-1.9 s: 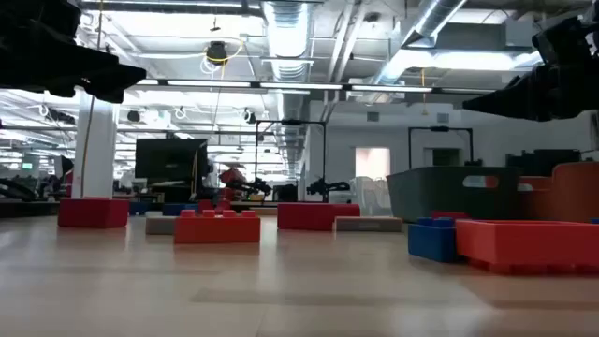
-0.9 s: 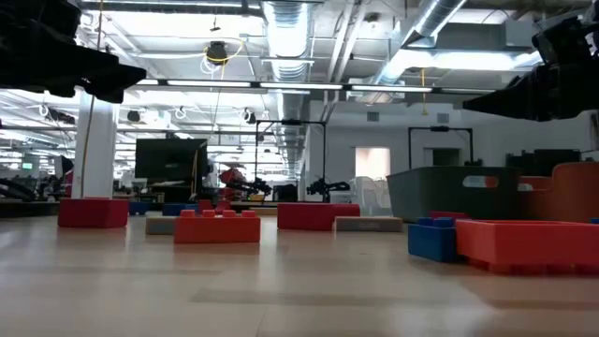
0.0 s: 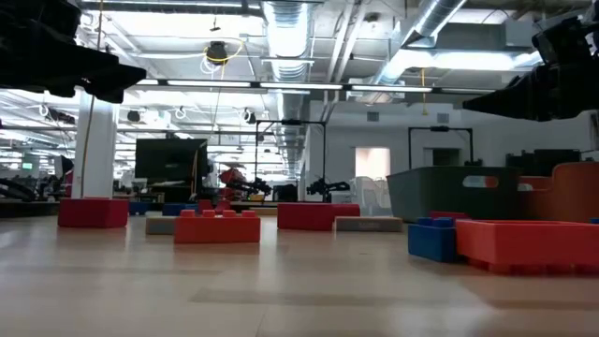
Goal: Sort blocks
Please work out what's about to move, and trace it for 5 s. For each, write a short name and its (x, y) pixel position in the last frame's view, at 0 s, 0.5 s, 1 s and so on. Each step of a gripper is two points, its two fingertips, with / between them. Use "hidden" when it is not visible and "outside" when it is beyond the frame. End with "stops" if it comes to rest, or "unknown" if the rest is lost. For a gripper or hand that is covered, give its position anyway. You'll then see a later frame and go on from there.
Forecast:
dark red brick: (304, 216) (304, 216) (304, 216) (304, 216) (304, 216) (304, 216) (304, 216) (304, 216) (304, 216) (301, 216) (321, 154)
robot's left gripper: (143, 78)/(117, 69) (143, 76)/(118, 64) (145, 64)/(121, 42) (146, 37)/(123, 10) (147, 43)/(125, 10) (142, 26)/outside (161, 1)/outside (185, 24)/(185, 13) (184, 24)/(182, 11) (180, 39)/(178, 26) (180, 70)/(180, 62)
robot's right gripper: (467, 108)/(465, 108) (467, 108)/(465, 108) (466, 107)/(465, 107) (466, 101)/(465, 107) (471, 86)/(466, 96) (431, 111)/(428, 115) (328, 161)/(330, 158) (302, 187)/(311, 187) (297, 215)/(308, 211) (304, 217)/(306, 215) (321, 137)/(321, 137)

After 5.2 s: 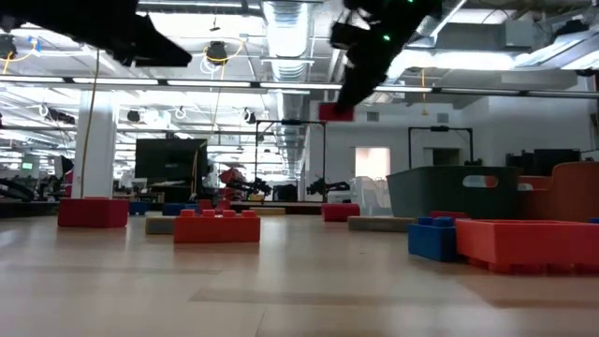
dark red brick: (336, 112) (391, 168) (393, 183) (394, 199) (395, 208) stops
dark red brick: (341, 213) (341, 213) (341, 213) (342, 213) (347, 202) (357, 176) (367, 151) (379, 195) (373, 209) stops
robot's left gripper: (189, 60)/(193, 56) (218, 76)/(221, 74) (222, 80)/(223, 75) (223, 70)/(222, 63) (212, 54)/(210, 45) (211, 54)/(209, 45) (209, 58)/(207, 50) (208, 63)/(206, 56) (204, 82)/(204, 79) (200, 142)/(207, 143) (206, 181)/(216, 183)
robot's right gripper: (341, 117)/(344, 117) (386, 169)/(392, 169) (350, 137)/(358, 137) (327, 183)/(328, 179) (343, 213)/(343, 209) (347, 200)/(346, 199) (366, 159)/(370, 158) (370, 161)/(381, 160) (312, 115)/(320, 117) (299, 102)/(306, 106) (300, 131)/(306, 132)

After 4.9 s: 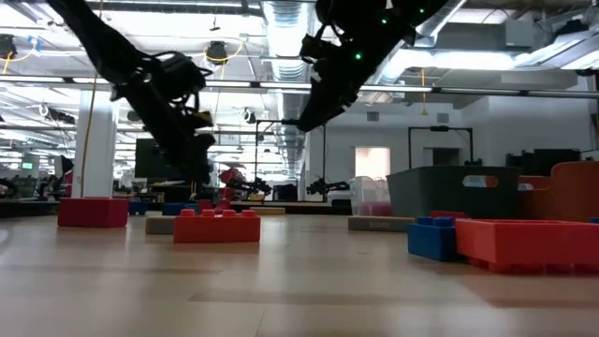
red curved block: (214, 207) (214, 207) (214, 207) (232, 183) (270, 142) (278, 125) (287, 126) (330, 145) (373, 164) (377, 193) (378, 203)
robot's left gripper: (201, 179)/(210, 181) (198, 203)/(214, 209) (204, 210)/(215, 213) (229, 180)/(232, 177) (265, 142)/(265, 134) (273, 130)/(271, 119) (274, 129)/(272, 117) (272, 133)/(268, 110) (228, 120)/(230, 105) (220, 124)/(218, 114) (238, 115)/(232, 105)
robot's right gripper: (300, 127)/(306, 129) (297, 128)/(302, 129) (297, 127)/(301, 129) (304, 134)/(304, 128) (295, 122)/(288, 103) (287, 127)/(279, 106) (291, 125)/(287, 117) (315, 135)/(309, 125) (380, 163)/(382, 158) (394, 172)/(399, 167) (354, 131)/(360, 133)

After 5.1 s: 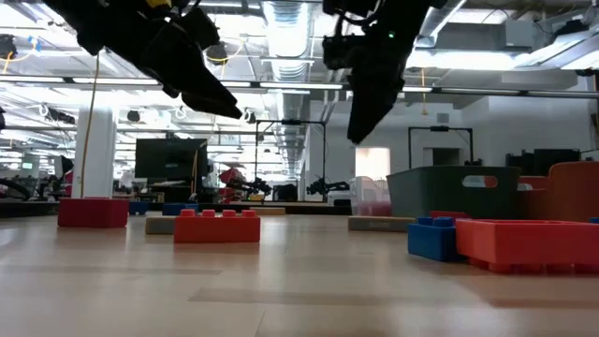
wooden block with lettering: (382, 224) (382, 224) (382, 224) (383, 224) (381, 225) (387, 97) hidden hidden hidden hidden hidden
robot's left gripper: (240, 113)/(233, 103) (238, 116)/(230, 106) (239, 114)/(231, 104) (239, 114)/(231, 105) (239, 115)/(230, 106) (242, 109)/(239, 102) (237, 121)/(241, 117) (219, 144)/(224, 143) (251, 173)/(257, 175) (257, 189)/(264, 192) (258, 202)/(263, 206)
robot's right gripper: (351, 141)/(356, 143) (331, 174)/(342, 174) (345, 207)/(357, 201) (352, 229)/(362, 221) (357, 221)/(359, 219) (369, 95)/(371, 96) (411, 156)/(416, 157) (391, 124)/(398, 128) (343, 124)/(349, 128) (336, 132)/(340, 134) (333, 127)/(337, 129)

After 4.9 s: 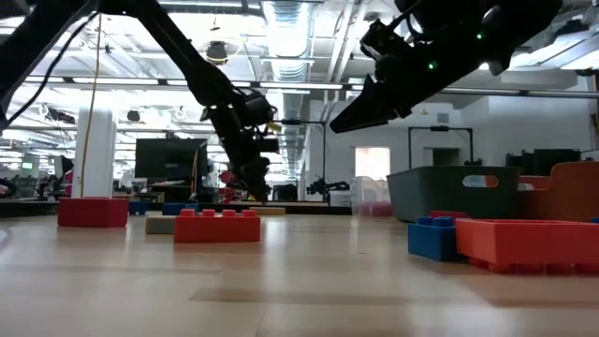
light wooden block: (267, 212) (269, 204) (271, 196) (282, 178) (308, 146) (326, 121) (323, 111) (363, 123) hidden hidden hidden
robot's left gripper: (259, 197)/(265, 201) (255, 206)/(260, 210) (255, 211)/(257, 212) (275, 179)/(275, 177) (302, 151)/(301, 144) (309, 129)/(305, 119) (314, 130)/(308, 113) (290, 153)/(285, 136) (281, 124)/(278, 117) (245, 123)/(242, 117) (238, 118)/(230, 110)
robot's right gripper: (333, 127)/(336, 128) (333, 128)/(337, 130) (335, 131)/(339, 132) (344, 143)/(342, 128) (343, 139)/(335, 116) (338, 131)/(332, 110) (336, 120)/(334, 117) (381, 130)/(379, 127) (456, 150)/(455, 149) (475, 177)/(471, 173) (481, 132)/(477, 136)

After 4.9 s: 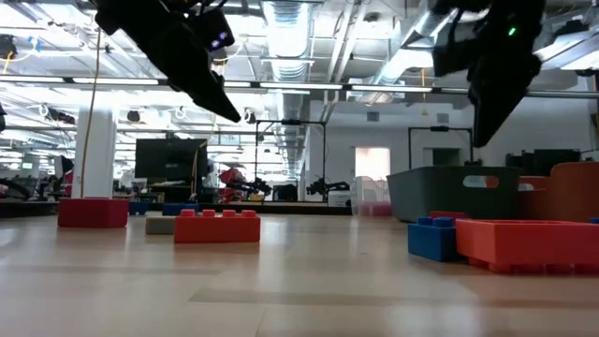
small red brick: (450, 226) (450, 226) (450, 226) (446, 226) (427, 195) (408, 165) hidden hidden hidden hidden hidden
dark red brick: (93, 213) (93, 213) (93, 213) (93, 213) (93, 213) (93, 213) (93, 213) (93, 213) (94, 213) (118, 196) (221, 114)
robot's left gripper: (237, 118)/(230, 110) (243, 113)/(234, 106) (238, 117)/(229, 110) (233, 123)/(222, 117) (239, 121)/(229, 116) (254, 140)/(245, 138) (220, 150)/(209, 150) (141, 177)/(118, 174) (109, 210)/(75, 212) (126, 207)/(112, 210) (244, 124)/(236, 124)
robot's right gripper: (480, 142)/(477, 143) (444, 127)/(430, 136) (472, 212)/(439, 208) (478, 260)/(446, 247) (416, 142)/(412, 142) (389, 132)/(393, 132) (397, 172)/(405, 170) (378, 111)/(387, 112) (364, 75)/(372, 76) (362, 78)/(370, 80) (312, 78)/(318, 77)

